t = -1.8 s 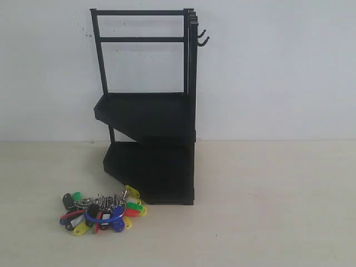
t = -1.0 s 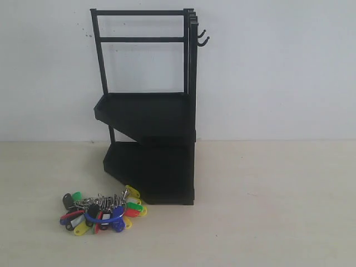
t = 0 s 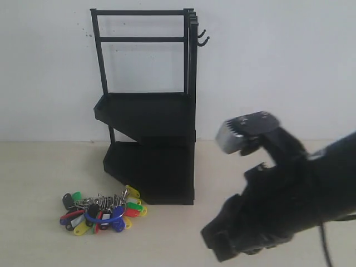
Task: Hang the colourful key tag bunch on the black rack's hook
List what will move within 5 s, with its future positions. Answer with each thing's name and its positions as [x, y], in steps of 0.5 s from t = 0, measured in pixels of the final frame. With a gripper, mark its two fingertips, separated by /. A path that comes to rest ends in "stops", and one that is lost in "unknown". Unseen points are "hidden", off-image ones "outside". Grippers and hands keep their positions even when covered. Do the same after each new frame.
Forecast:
colourful key tag bunch: [103, 211] [103, 211] [103, 211] [103, 211] [103, 211] [107, 213] [107, 226] [120, 182] [127, 182] [145, 186] [185, 184]
robot's right gripper: [205, 240]/[217, 230] [120, 228]/[132, 216] [90, 228]/[101, 215] [90, 243]/[103, 216] [94, 234]/[106, 211] [103, 227]/[104, 224] [88, 207]/[89, 204] [85, 154]/[87, 152] [114, 143]/[117, 141] [142, 128]/[144, 126] [164, 136]/[165, 134]

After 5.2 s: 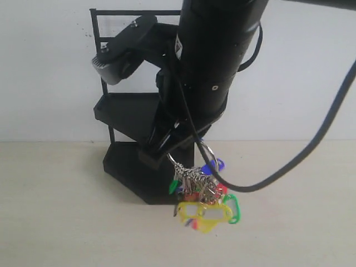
colourful key tag bunch: [204, 186] [199, 175] [265, 123] [244, 77] [216, 73] [208, 80] [206, 88] [204, 88] [203, 87] stops
robot's right gripper: [180, 140]/[181, 138] [190, 130]/[191, 128] [271, 72]/[273, 71] [252, 19]/[254, 19] [220, 28]/[222, 27] [214, 39]/[216, 38] [209, 48]/[211, 48] [196, 53]/[220, 46] [201, 33]/[228, 26] [239, 40]/[253, 35] [266, 129]/[266, 129]

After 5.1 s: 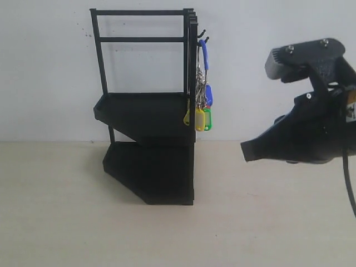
robot's right gripper: [265, 143]/[266, 143] [264, 163]/[265, 163] [262, 157]/[262, 157] [284, 148]/[284, 148] outside outside outside stops

